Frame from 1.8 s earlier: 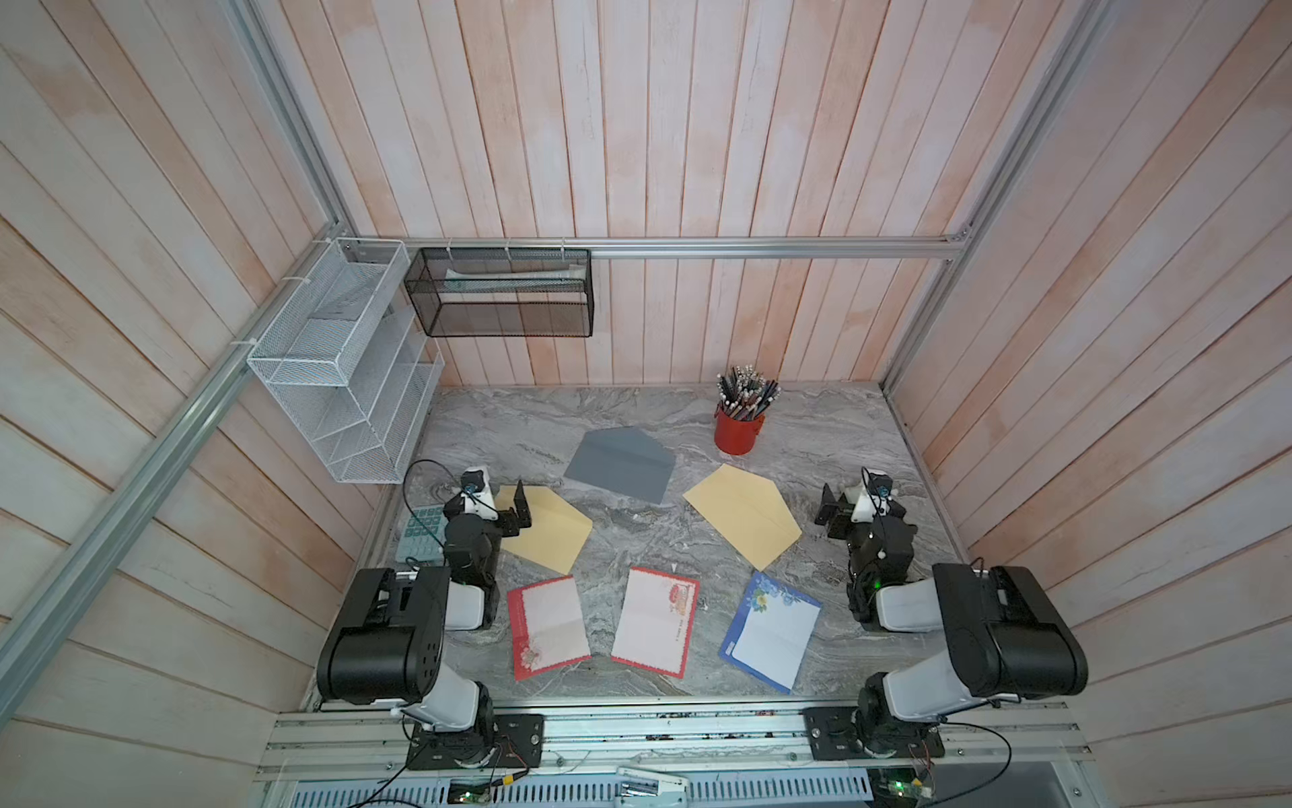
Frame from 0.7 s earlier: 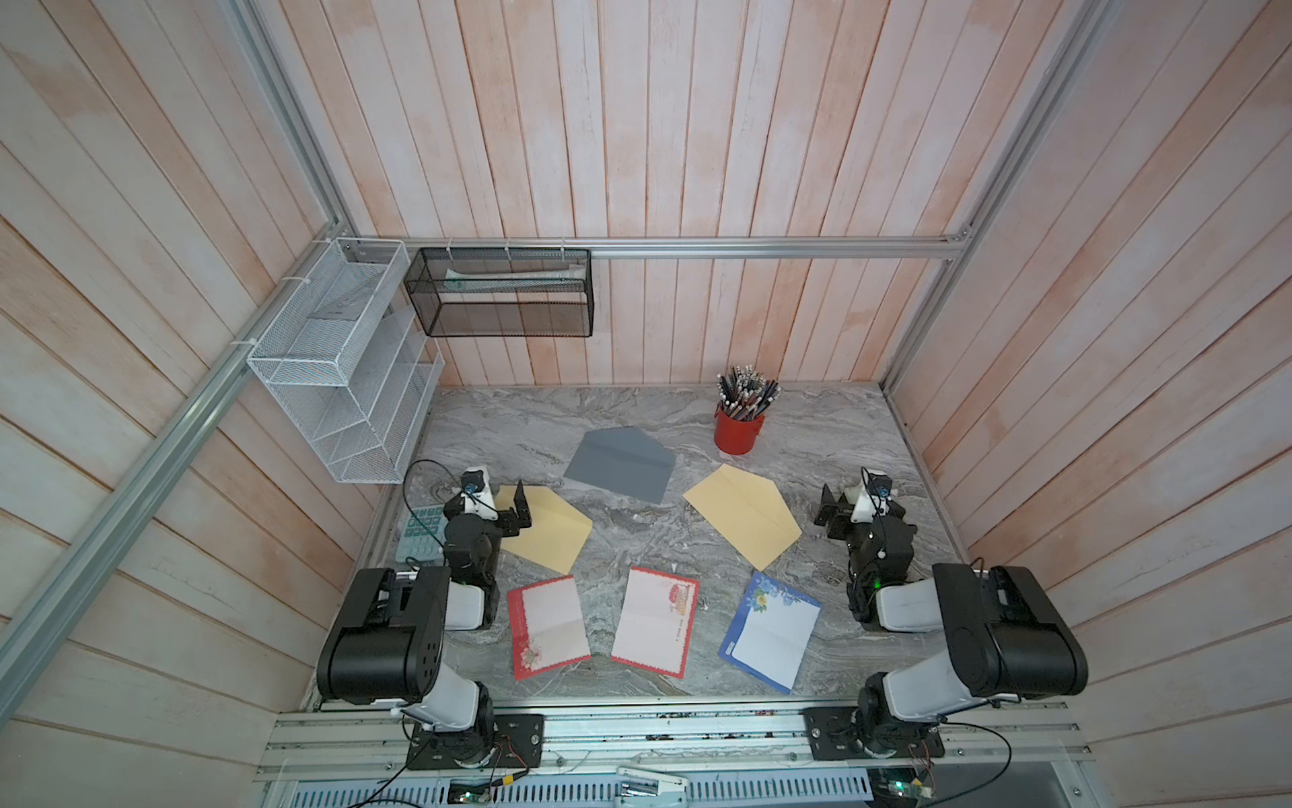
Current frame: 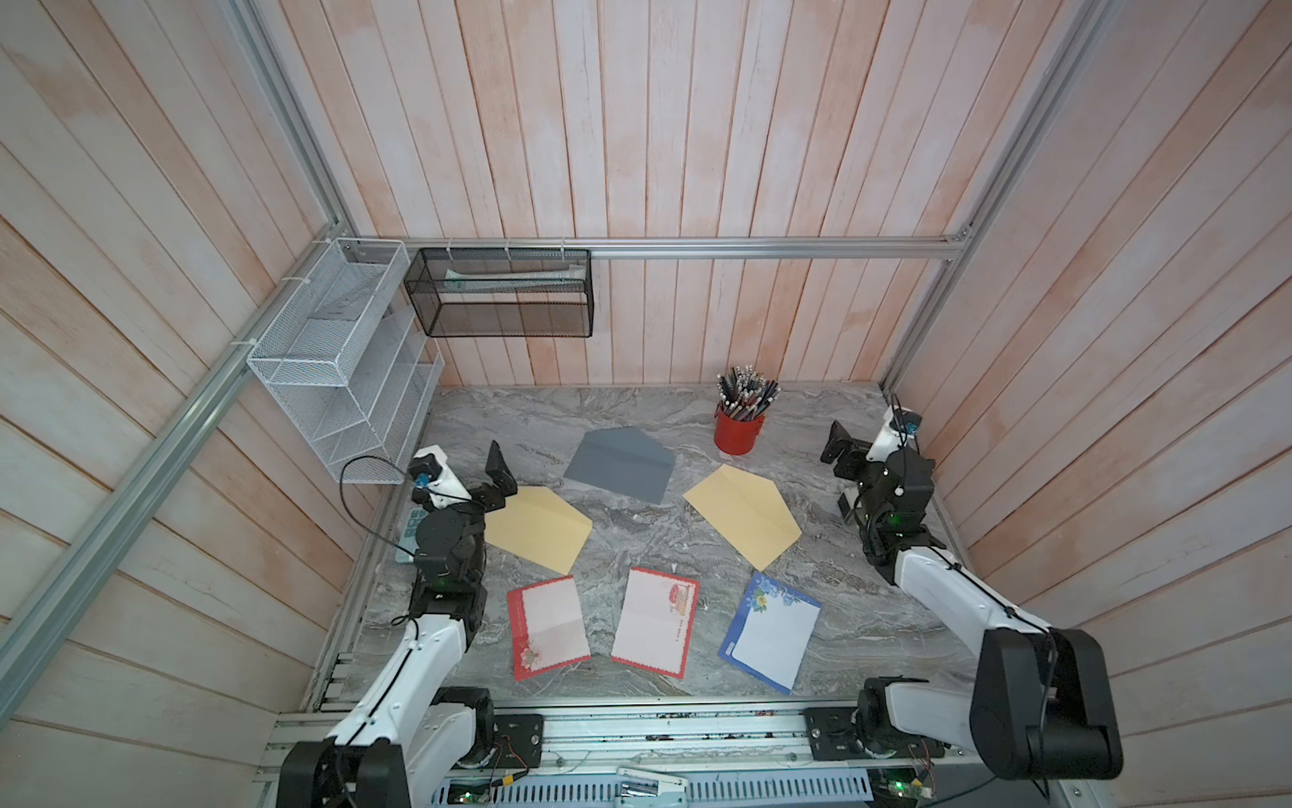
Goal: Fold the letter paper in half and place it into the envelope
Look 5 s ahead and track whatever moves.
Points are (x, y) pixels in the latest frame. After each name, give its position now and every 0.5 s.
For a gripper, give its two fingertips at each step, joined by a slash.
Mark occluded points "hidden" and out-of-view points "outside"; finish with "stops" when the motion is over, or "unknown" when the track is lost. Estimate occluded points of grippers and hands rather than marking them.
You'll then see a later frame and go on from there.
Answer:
red-bordered letter paper: (656, 620) (656, 620) (656, 620) (656, 620) (658, 596) (656, 580) (653, 570) stops
robot's left gripper: (443, 460)/(494, 444) (503, 495)/(530, 478) (524, 511)/(551, 497) (526, 516)/(554, 502) (528, 510)/(554, 497) (544, 518)/(565, 507) (591, 573)/(611, 563) (596, 582)/(616, 572) stops
robot's right gripper: (837, 424)/(886, 437) (749, 499)/(781, 493) (688, 581)/(708, 568) (681, 590)/(694, 581) (687, 578)/(688, 578) (703, 549)/(704, 549) (691, 554)/(697, 557) (705, 538)/(727, 544) (670, 528)/(681, 525) (680, 547)/(687, 545) (689, 557)/(696, 556)

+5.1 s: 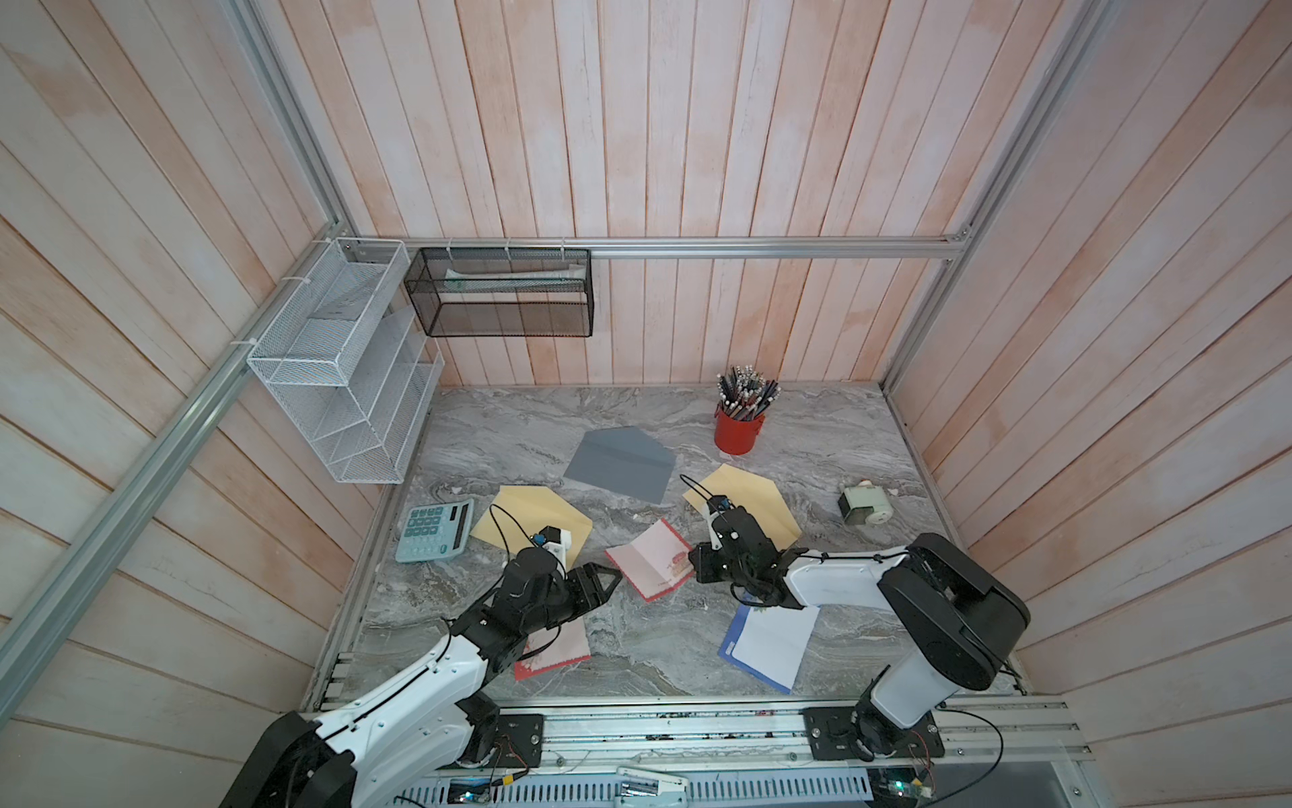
red-bordered letter paper: (654, 560) (654, 560) (659, 555) (664, 551) (670, 547) (677, 545) (684, 543) (683, 542) (681, 542) (679, 541) (675, 528)
robot's left gripper: (599, 587)/(620, 575) (620, 580)/(641, 569) (652, 551)/(673, 543) (662, 549)/(683, 541) (669, 557)/(689, 547) (668, 559)/(689, 550) (670, 557)/(693, 547) (670, 559)/(693, 550) (657, 563)/(680, 553) (658, 560)/(680, 551) (667, 550)/(679, 544)
robot's right gripper: (689, 557)/(696, 556) (689, 558)/(695, 557) (687, 560)/(693, 560) (687, 567)/(693, 567) (694, 564)/(707, 565) (713, 542)/(726, 544) (706, 525)/(714, 525) (695, 535)/(700, 535) (700, 550)/(706, 550) stops

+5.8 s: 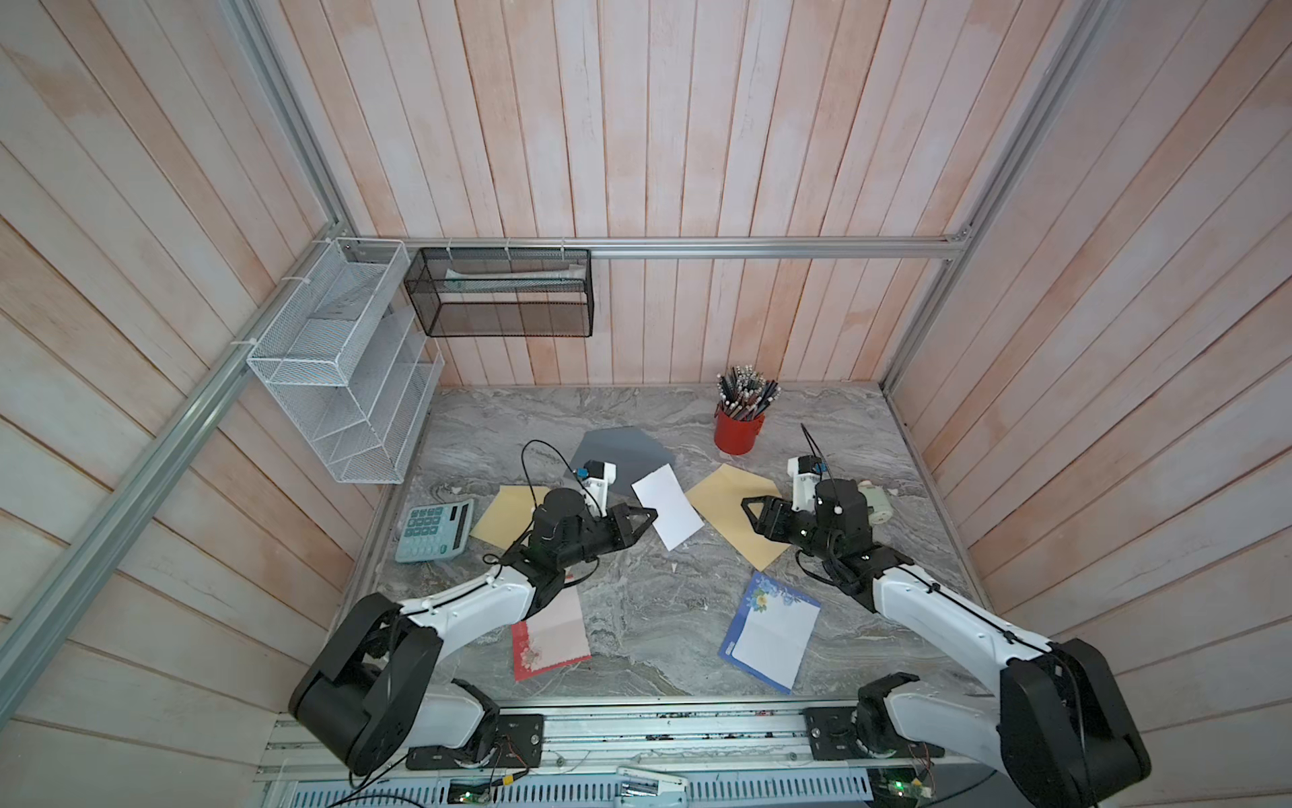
red-bordered letter paper: (668, 507) (638, 500) (612, 495) (611, 495) (607, 495) (594, 485) (583, 480) (582, 496) (597, 511) (620, 521) (633, 523)
yellow envelope: (745, 513) (745, 513) (745, 513) (735, 510) (723, 503) (704, 485) (681, 486) (657, 531) stops
robot's left gripper: (655, 513)/(655, 513) (612, 503)/(612, 503) (601, 506)/(601, 505) (599, 506)/(600, 506) (596, 505)/(597, 505) (580, 496)/(581, 495) (573, 490)/(573, 490) (571, 513)/(571, 513) (584, 528)/(584, 528) (607, 528)/(607, 528) (618, 532)/(618, 532)
robot's right gripper: (745, 502)/(767, 507) (781, 481)/(808, 486) (770, 482)/(792, 484) (768, 490)/(774, 490) (748, 485)/(749, 485) (725, 443)/(726, 442) (682, 463)/(683, 463) (662, 508)/(662, 508) (676, 489)/(694, 472) (670, 497)/(686, 482) (644, 514)/(655, 500)

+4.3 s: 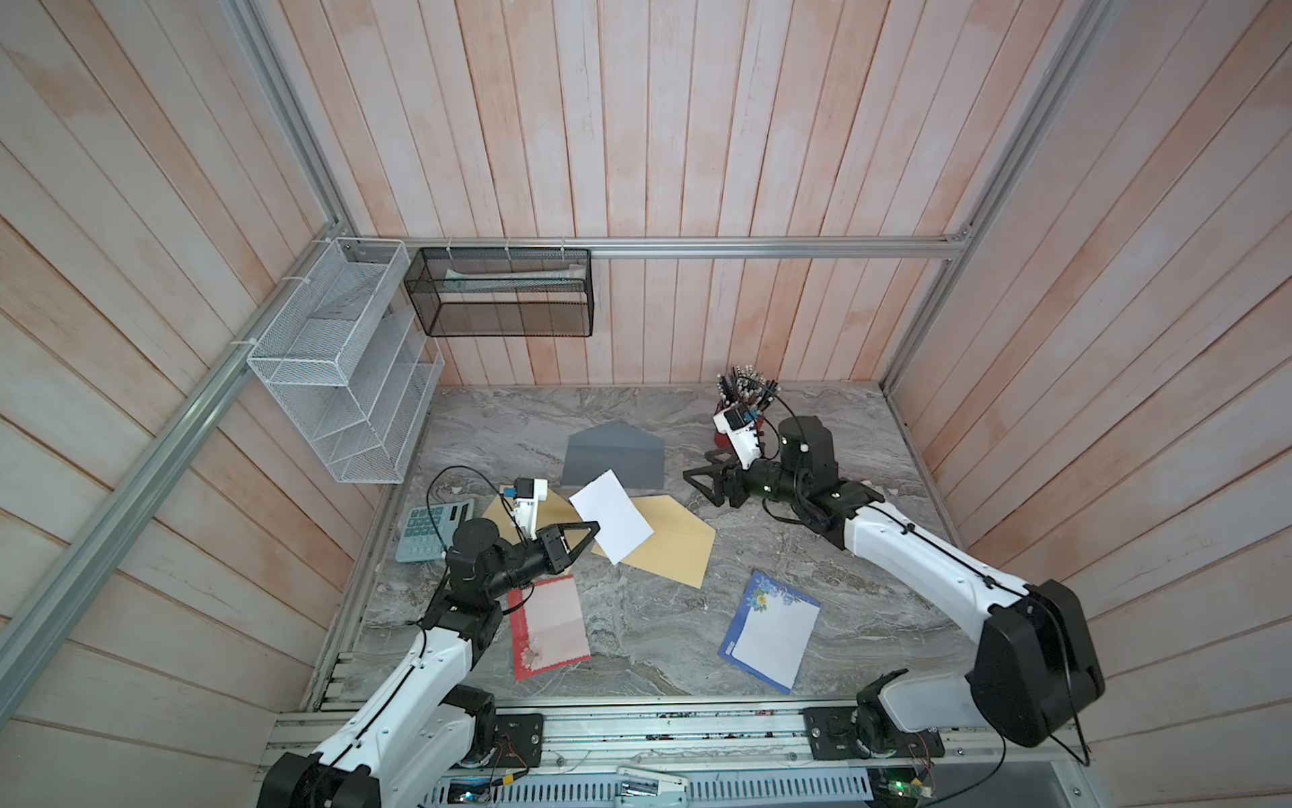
red-bordered letter paper: (612, 517) (630, 525) (637, 521) (638, 519) (640, 517) (682, 489) (736, 488) (753, 494) (755, 499) (763, 496) (771, 493)
robot's left gripper: (598, 526)/(598, 526) (614, 532)/(615, 532) (620, 529)/(620, 529) (622, 525)/(623, 526) (624, 525)/(624, 525) (623, 520)/(633, 525) (654, 580)/(676, 580) (658, 597)/(683, 588) (673, 590)/(696, 579) (698, 557)/(718, 546) (701, 511)/(723, 507)
robot's right gripper: (684, 476)/(704, 459) (653, 507)/(666, 492) (640, 518)/(645, 509) (643, 518)/(643, 518) (642, 524)/(643, 521) (663, 508)/(664, 508) (745, 493)/(745, 493) (755, 504)/(755, 504) (756, 507)/(756, 507) (767, 500)/(767, 500) (771, 500)/(771, 500)

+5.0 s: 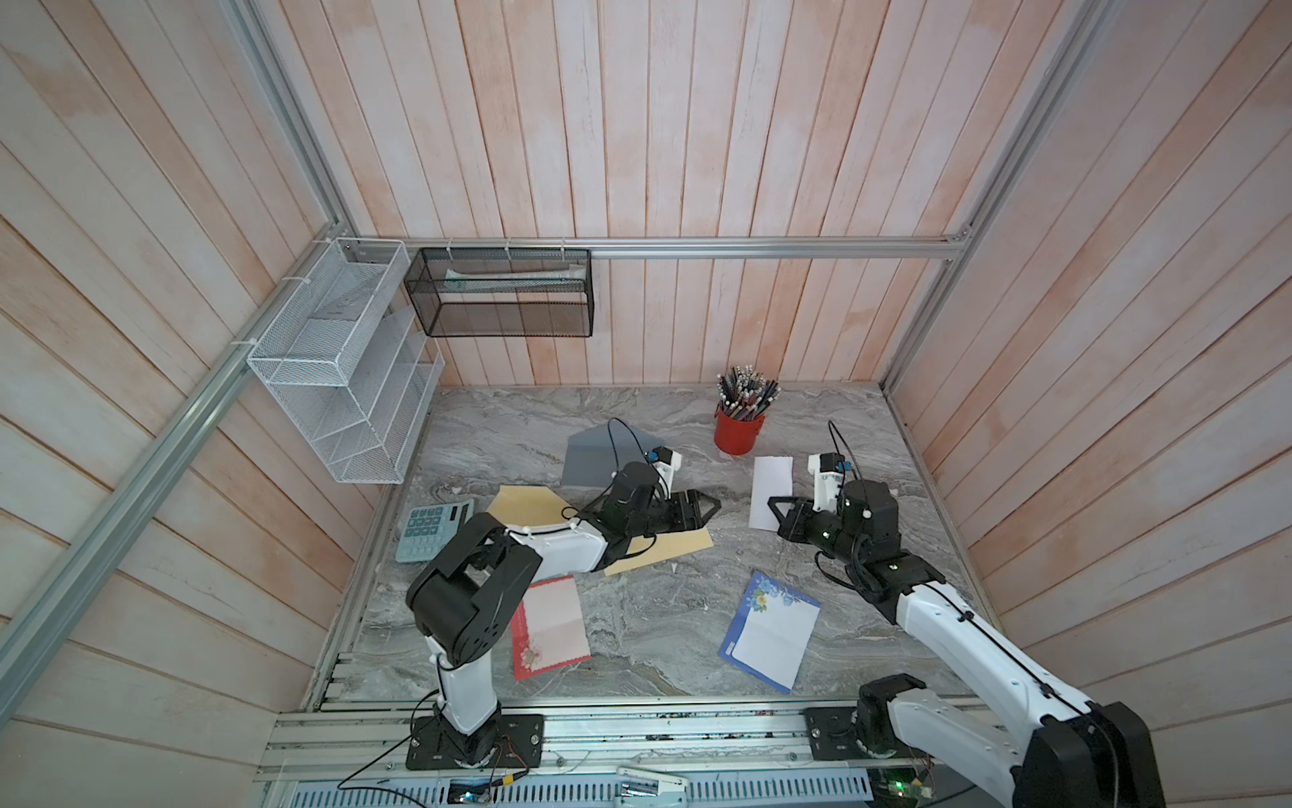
red-bordered letter paper: (771, 493) (767, 493) (764, 493) (762, 493) (757, 494) (755, 495) (752, 498) (751, 491) (758, 473) (725, 502) (712, 535)
yellow envelope: (650, 529) (650, 529) (651, 530) (656, 538) (661, 545) (662, 547) (664, 546) (653, 508) (666, 480) (663, 501) (670, 536)
robot's left gripper: (695, 507)/(718, 503) (623, 478)/(655, 483) (611, 490)/(643, 493) (611, 517)/(640, 520) (617, 554)/(644, 555) (617, 556)/(634, 556) (625, 553)/(632, 553) (637, 522)/(637, 522) (637, 485)/(637, 485) (631, 502)/(632, 503) (642, 532)/(642, 533)
robot's right gripper: (771, 501)/(771, 501) (764, 502)/(765, 502) (763, 501)/(764, 501) (761, 499)/(762, 499) (757, 502)/(758, 502) (754, 503)/(754, 503) (751, 506)/(751, 506) (749, 502)/(750, 503) (759, 477)/(760, 477) (732, 503)/(732, 502) (727, 558)/(727, 557)

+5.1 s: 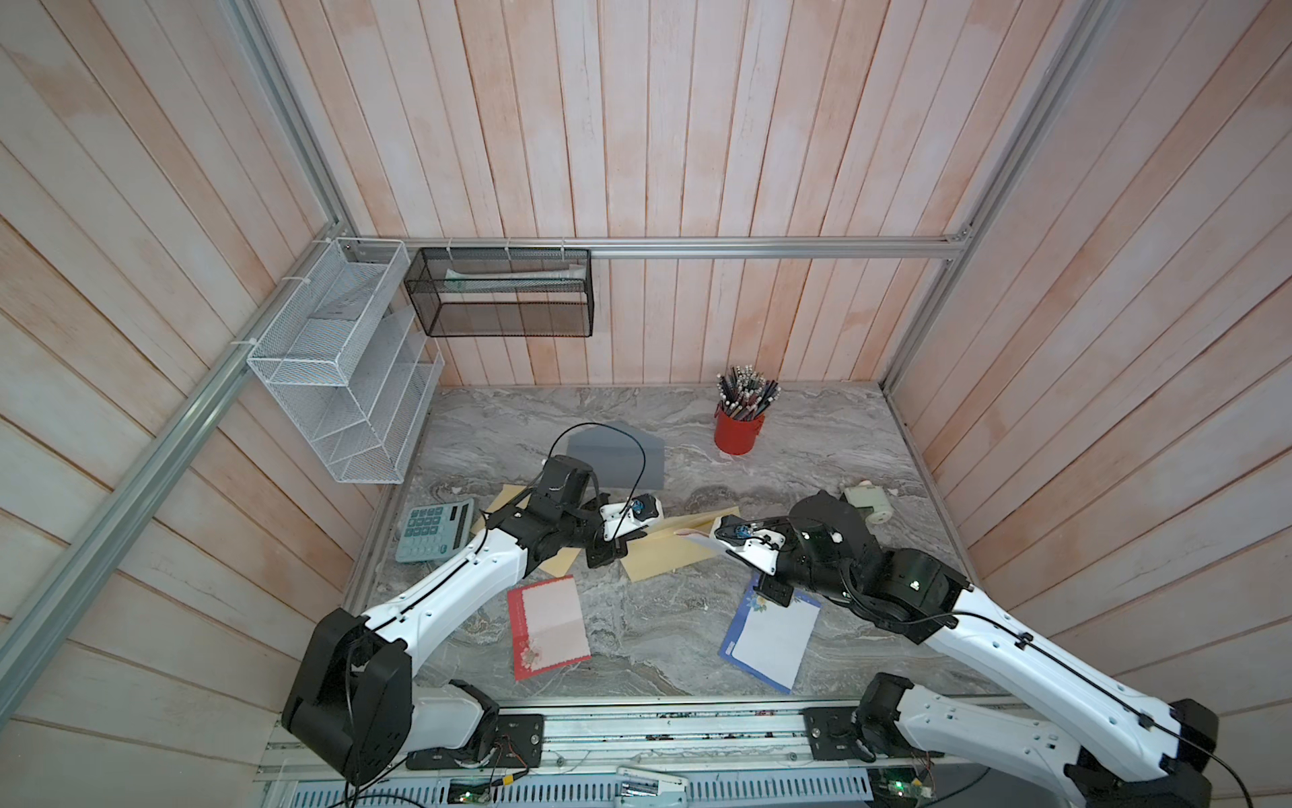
red-bordered letter paper: (711, 541) (690, 545) (687, 558) (687, 566) (685, 568) (681, 568) (678, 568) stops
yellow envelope: (672, 543) (676, 564) stops
robot's left gripper: (644, 535)/(644, 536) (648, 548)/(648, 549) (654, 554)/(654, 554) stops
robot's right gripper: (728, 551)/(729, 550) (706, 546)/(706, 545) (700, 555)/(700, 554) (707, 566)/(707, 565) stops

